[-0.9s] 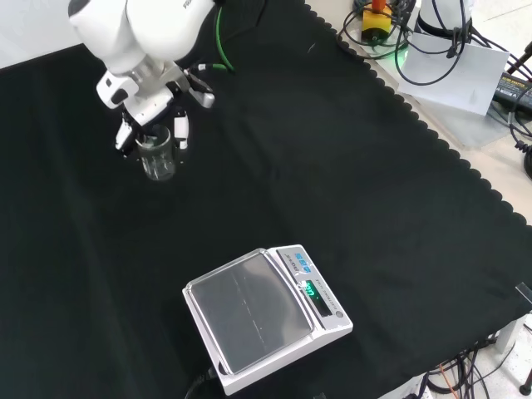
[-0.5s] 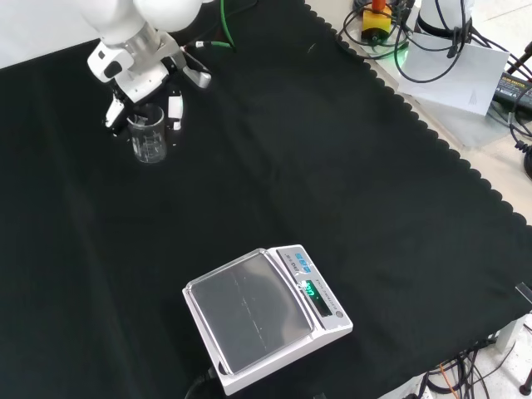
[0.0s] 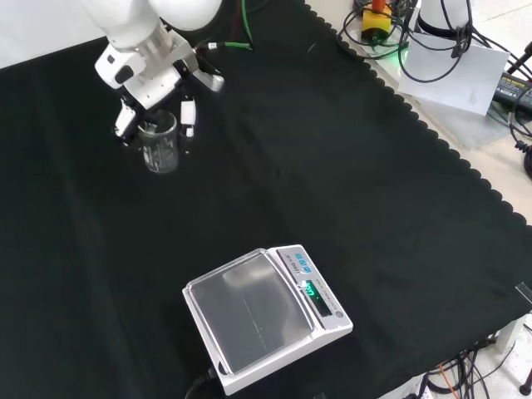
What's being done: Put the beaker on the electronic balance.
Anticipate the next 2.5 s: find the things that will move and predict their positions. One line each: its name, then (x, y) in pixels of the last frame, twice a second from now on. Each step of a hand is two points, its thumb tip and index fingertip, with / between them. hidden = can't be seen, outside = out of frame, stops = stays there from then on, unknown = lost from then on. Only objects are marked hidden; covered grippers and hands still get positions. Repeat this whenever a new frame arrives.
clear glass beaker: (160, 142) (193, 198) (227, 254) (270, 288) (273, 287) (263, 293)
white five-fingered robot hand: (185, 147)/(135, 145) (219, 198)/(169, 206) (253, 249)/(204, 268) (295, 275)/(251, 301) (297, 277)/(254, 303) (290, 282)/(229, 323)

